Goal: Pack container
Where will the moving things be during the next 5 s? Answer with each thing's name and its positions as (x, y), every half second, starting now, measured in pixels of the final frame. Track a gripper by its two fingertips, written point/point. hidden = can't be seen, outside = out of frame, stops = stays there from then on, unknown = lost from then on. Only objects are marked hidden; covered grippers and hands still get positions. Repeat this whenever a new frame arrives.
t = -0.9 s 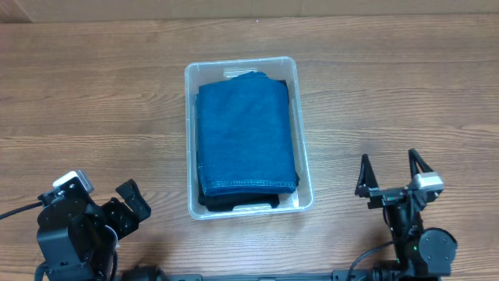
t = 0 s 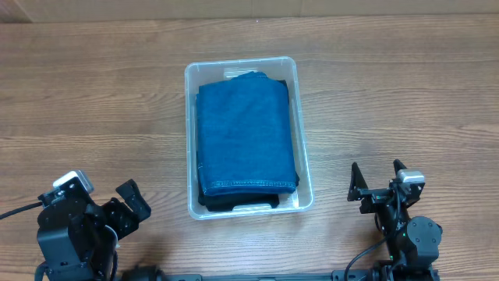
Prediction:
robot's left gripper: (91, 209)/(133, 183) (96, 202)/(136, 180) (103, 177)/(137, 158) (101, 176)/(138, 158) (129, 165)/(172, 166) stops

